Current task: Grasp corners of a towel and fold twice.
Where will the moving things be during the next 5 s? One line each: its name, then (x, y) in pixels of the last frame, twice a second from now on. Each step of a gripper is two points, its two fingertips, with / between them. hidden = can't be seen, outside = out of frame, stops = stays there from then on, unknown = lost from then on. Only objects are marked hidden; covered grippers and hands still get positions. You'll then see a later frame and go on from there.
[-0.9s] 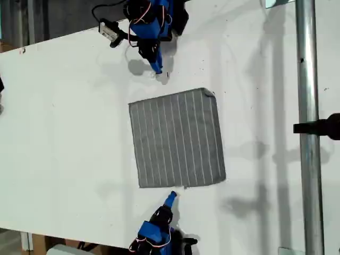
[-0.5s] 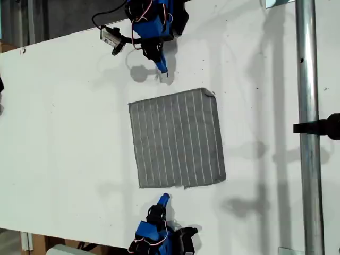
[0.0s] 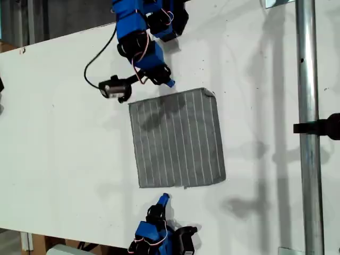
grey striped towel: (177, 140) (177, 140) (177, 140) (177, 140) (177, 140) (177, 140) (177, 140) (175, 140) (180, 146) (166, 146) (153, 148)
robot's left gripper: (167, 195)/(167, 195) (167, 195)/(167, 195) (167, 195)/(167, 195) (167, 192)/(167, 192) (176, 183)/(176, 183) (193, 176)/(209, 170) (201, 175)/(214, 168) (207, 179)/(209, 178) (206, 181)/(206, 181) (163, 177)/(163, 177) (142, 181)/(142, 181)
robot's right gripper: (171, 85)/(171, 85) (190, 88)/(175, 78) (195, 95)/(187, 89) (196, 100)/(196, 100) (197, 101)/(196, 101) (197, 101)/(197, 101) (197, 101)/(197, 101) (197, 101)/(197, 101) (202, 103)/(202, 103) (168, 111)/(168, 111) (134, 118)/(134, 118)

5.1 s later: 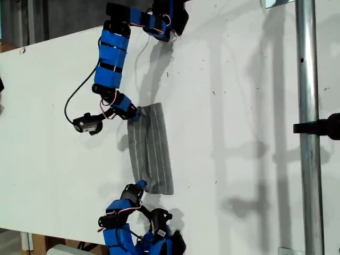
grey striped towel: (151, 149) (157, 149) (161, 152) (163, 152) (164, 151) (169, 149) (170, 129) stops
robot's left gripper: (143, 181)/(143, 181) (159, 184)/(159, 184) (160, 196)/(163, 191) (168, 204)/(169, 203) (171, 205)/(171, 204) (171, 205)/(171, 205) (171, 206)/(171, 205) (171, 206)/(171, 205) (172, 204)/(173, 203) (176, 194)/(177, 192) (174, 197)/(176, 195)
robot's right gripper: (137, 118)/(137, 118) (154, 113)/(154, 112) (144, 96)/(138, 83) (147, 78)/(146, 63) (144, 104)/(145, 91) (158, 133)/(158, 128) (155, 71)/(155, 71) (156, 124)/(156, 123) (135, 129)/(135, 122) (156, 78)/(156, 78) (165, 67)/(166, 63)

